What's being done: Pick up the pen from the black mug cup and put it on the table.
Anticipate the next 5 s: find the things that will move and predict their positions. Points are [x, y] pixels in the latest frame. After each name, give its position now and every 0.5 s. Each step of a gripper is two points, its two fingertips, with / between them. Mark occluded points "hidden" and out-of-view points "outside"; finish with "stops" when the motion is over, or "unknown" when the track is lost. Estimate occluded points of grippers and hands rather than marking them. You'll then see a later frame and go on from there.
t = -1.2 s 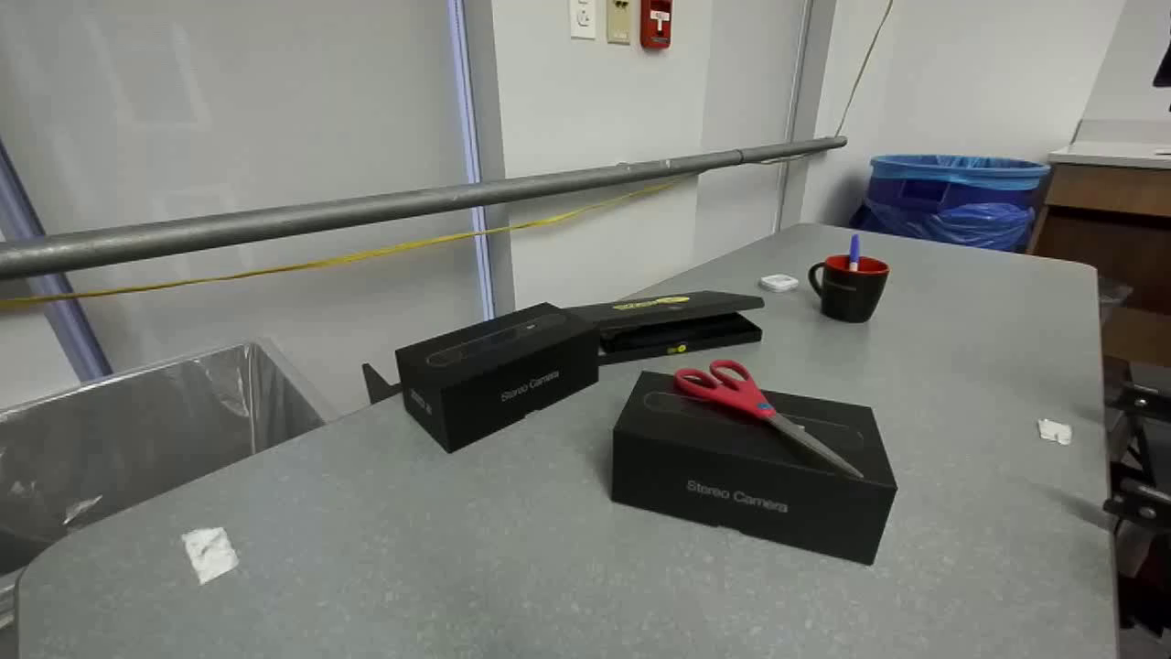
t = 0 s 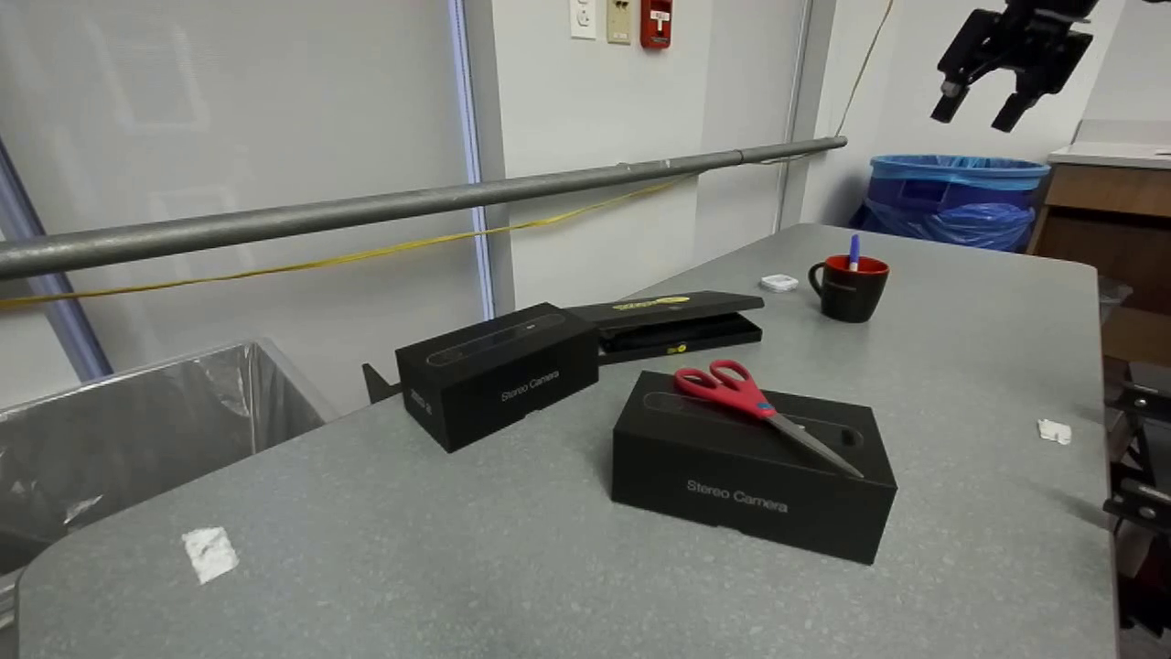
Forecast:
white pen with blue cap: [853, 273] [853, 273] [853, 273] [853, 273] [853, 273] [853, 273] [853, 273] [853, 273] [853, 273] [851, 264] [878, 206]
black robot gripper: [940, 119]/[1001, 128] [912, 143]/[973, 151] [883, 167]/[945, 174] [856, 189]/[919, 195] [839, 203]/[902, 209] [833, 214]/[895, 219] [828, 228]/[889, 229] [823, 247]/[876, 245] [834, 253]/[860, 252] [840, 242]/[853, 242] [865, 178]/[878, 178]

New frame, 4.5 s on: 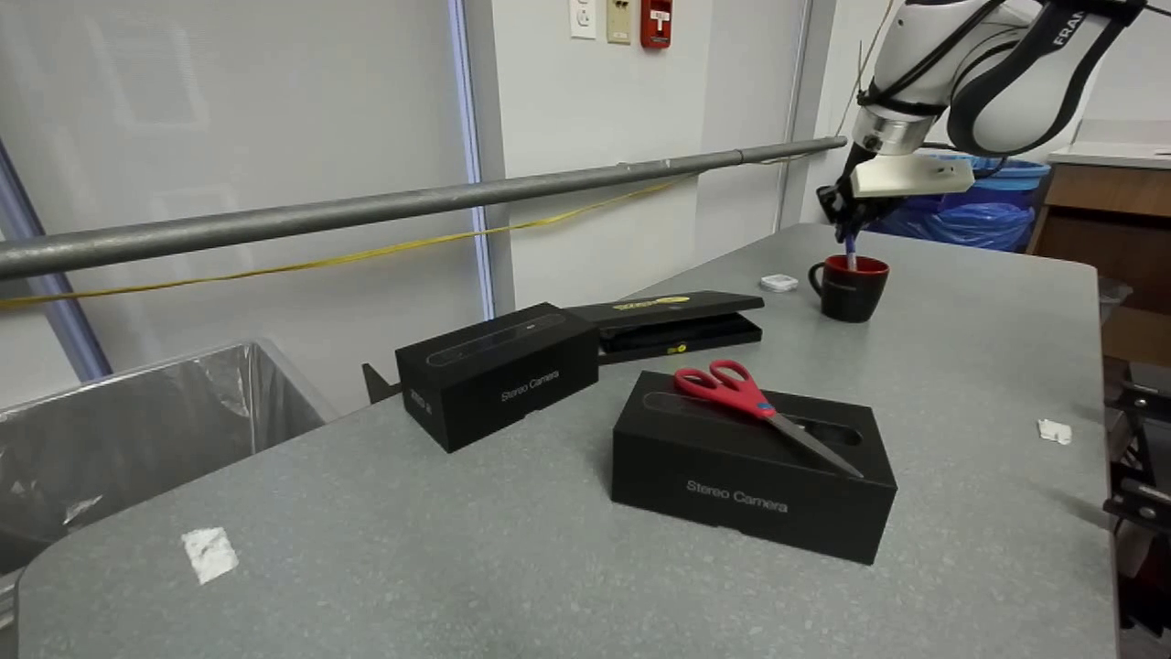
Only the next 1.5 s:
white pen with blue cap: [851, 264] [880, 202] [881, 273] [880, 354]
black robot gripper: [840, 242]/[853, 242] [867, 173]/[880, 173] [852, 241]/[864, 242] [834, 319]/[844, 321]

